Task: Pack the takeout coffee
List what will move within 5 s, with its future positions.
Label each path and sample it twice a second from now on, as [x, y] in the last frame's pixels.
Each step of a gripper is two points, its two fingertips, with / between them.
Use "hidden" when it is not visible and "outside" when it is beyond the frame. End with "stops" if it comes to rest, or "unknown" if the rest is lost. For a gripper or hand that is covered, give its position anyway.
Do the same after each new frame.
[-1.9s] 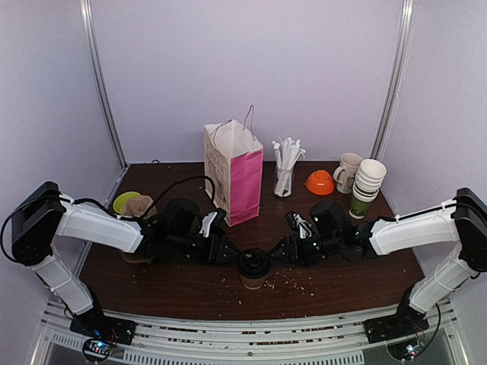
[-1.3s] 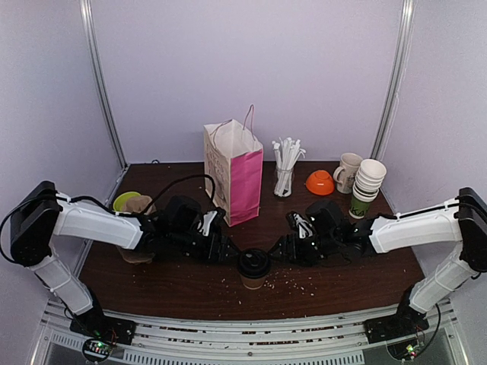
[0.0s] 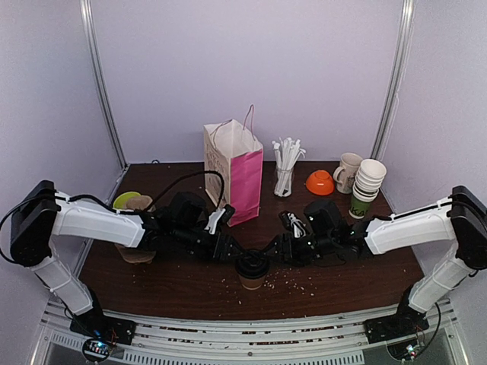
brown coffee cup with black lid: [253, 269] [253, 271] [253, 271] [253, 271] [255, 271] [255, 271] [267, 262] [312, 241] [352, 231] [365, 235] [366, 236]
robot's left gripper: [234, 254]/[245, 255] [230, 256]/[248, 259] [217, 229]/[237, 233] [193, 234]/[216, 238] [189, 239]/[213, 243] [189, 239]/[213, 244] [190, 240]/[213, 245] [190, 243]/[214, 248] [197, 246]/[220, 251] [199, 246]/[221, 251] [196, 240]/[220, 246]
robot's right gripper: [260, 257]/[272, 261] [264, 257]/[279, 262] [254, 241]/[275, 237] [240, 265]/[265, 251] [243, 268]/[266, 253] [244, 271]/[265, 256] [248, 265]/[269, 251] [307, 230]/[329, 224] [357, 217]/[378, 217] [356, 223]/[379, 223] [354, 206]/[382, 208]

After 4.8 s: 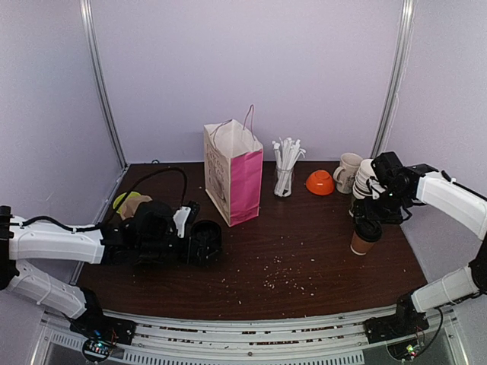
stack of black lids: [206, 237] [206, 237] [206, 237] [206, 237] [208, 236] [196, 212] [178, 186] stops
robot's left gripper: [198, 244]/[221, 251] [188, 227]/[214, 231] [184, 228]/[207, 228] [191, 230]/[204, 230] [194, 227]/[200, 228] [181, 208]/[186, 208] [164, 183]/[168, 182] [164, 181]/[173, 180] [143, 162]/[167, 157] [117, 213]/[137, 207] [116, 225]/[137, 220]
robot's right gripper: [354, 221]/[383, 221] [306, 203]/[335, 200] [276, 228]/[303, 225] [277, 227]/[303, 225] [278, 227]/[304, 225] [279, 228]/[305, 225] [282, 229]/[308, 226] [287, 232]/[313, 228] [287, 229]/[313, 225] [279, 232]/[303, 229] [271, 236]/[295, 235]

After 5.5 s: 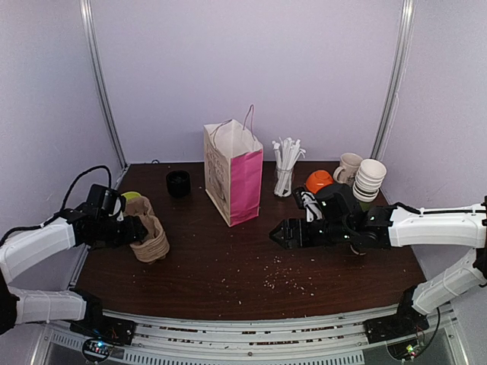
stack of cardboard cup carriers: [145, 230] [161, 231] stops
single cardboard cup carrier: [143, 222] [160, 224] [160, 224] [160, 224] [160, 224] [160, 224] [160, 224] [160, 224] [160, 224] [159, 222] [158, 215]
robot's left gripper: [129, 238]/[147, 232] [151, 242]/[171, 236] [159, 218]/[176, 216] [176, 223]/[189, 226] [181, 226]/[189, 229] [184, 228]/[188, 229] [184, 229]/[185, 229] [183, 230]/[184, 230] [184, 231]/[184, 231] [182, 226]/[183, 226] [175, 206]/[176, 206]
robot's right gripper: [270, 236]/[294, 235] [264, 238]/[288, 238] [259, 233]/[282, 234] [251, 235]/[271, 240] [247, 236]/[266, 242] [246, 237]/[264, 243] [227, 235]/[243, 244] [193, 227]/[206, 242] [189, 231]/[198, 245] stops

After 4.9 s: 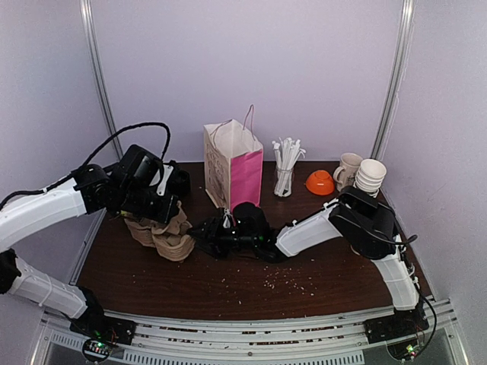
stack of cardboard cup carriers: [161, 231] [161, 231] [161, 231] [161, 231] [161, 231] [161, 231] [161, 231] [161, 231] [161, 231] [156, 231] [133, 232]
single cardboard cup carrier: [157, 217] [159, 200] [162, 183] [187, 179] [258, 234] [290, 248] [304, 243] stops
robot's left gripper: [177, 212]/[177, 212] [169, 190]/[169, 190] [161, 170]/[161, 170] [171, 154]/[172, 154] [267, 235]/[267, 236] [300, 243]/[300, 244] [311, 248]/[311, 249] [288, 230]/[294, 269] [234, 220]/[247, 225] [198, 232]/[210, 233] [154, 240]/[169, 237]
robot's right gripper: [188, 233]/[196, 245] [187, 232]/[195, 245] [188, 226]/[197, 243] [231, 220]/[241, 236] [319, 194]/[336, 205] [340, 195]/[361, 203] [355, 179]/[376, 188] [349, 178]/[371, 187] [341, 182]/[363, 192] [331, 184]/[352, 193] [324, 191]/[345, 199]

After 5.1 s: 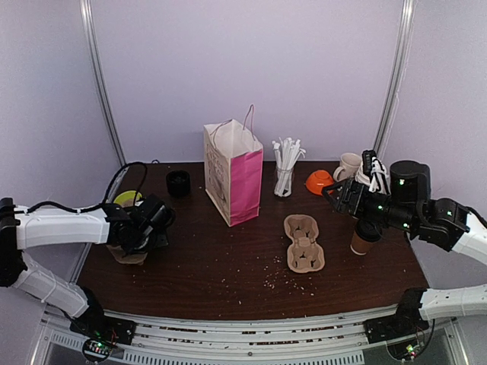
pink and white paper bag: [233, 172] [233, 172] [233, 172] [233, 172] [229, 176] [218, 187] [213, 216] [240, 217] [245, 223] [241, 228] [244, 228]
robot's left gripper: [147, 238]/[161, 235] [143, 204]/[168, 196] [175, 147]/[208, 142] [203, 121]/[224, 123] [215, 130]/[225, 132] [218, 124]/[219, 125] [224, 163]/[225, 163] [231, 161]/[232, 161] [232, 161]/[233, 162] [225, 179]/[226, 179] [223, 177]/[224, 177]
robot's right gripper: [323, 190]/[344, 198] [321, 190]/[342, 197] [315, 192]/[337, 198] [312, 187]/[336, 193] [314, 184]/[337, 190] [315, 180]/[339, 186] [300, 180]/[321, 185] [299, 175]/[321, 184] [308, 145]/[328, 159] [294, 161]/[315, 169] [277, 179]/[296, 180]

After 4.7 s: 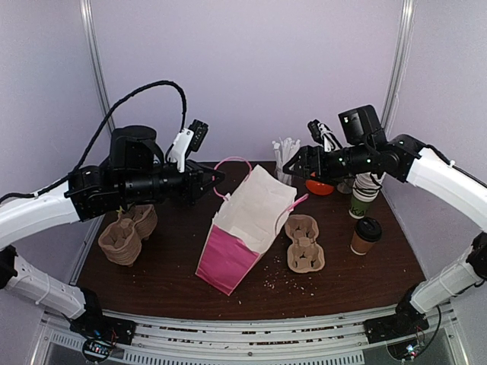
pink and white paper bag: [244, 228] [244, 228] [245, 228] [248, 227] [254, 225] [257, 205] [255, 201] [253, 199] [251, 199] [251, 198] [248, 193]
robot's left gripper: [223, 177]/[224, 177] [223, 178]/[224, 178] [224, 178]/[224, 179] [220, 178]/[227, 182] [192, 171]/[221, 180] [199, 193]/[230, 198] [216, 199]/[243, 204] [221, 202]/[238, 206] [228, 197]/[231, 198] [226, 195]/[227, 196] [215, 186]/[216, 186]
robot's right gripper: [284, 169]/[304, 175] [279, 190]/[298, 188] [281, 196]/[295, 194] [284, 195]/[287, 194] [288, 186]/[288, 186] [290, 169]/[290, 169] [287, 167]/[287, 167] [286, 166]/[287, 166] [282, 166]/[285, 167] [277, 164]/[291, 168] [300, 171]/[321, 171]

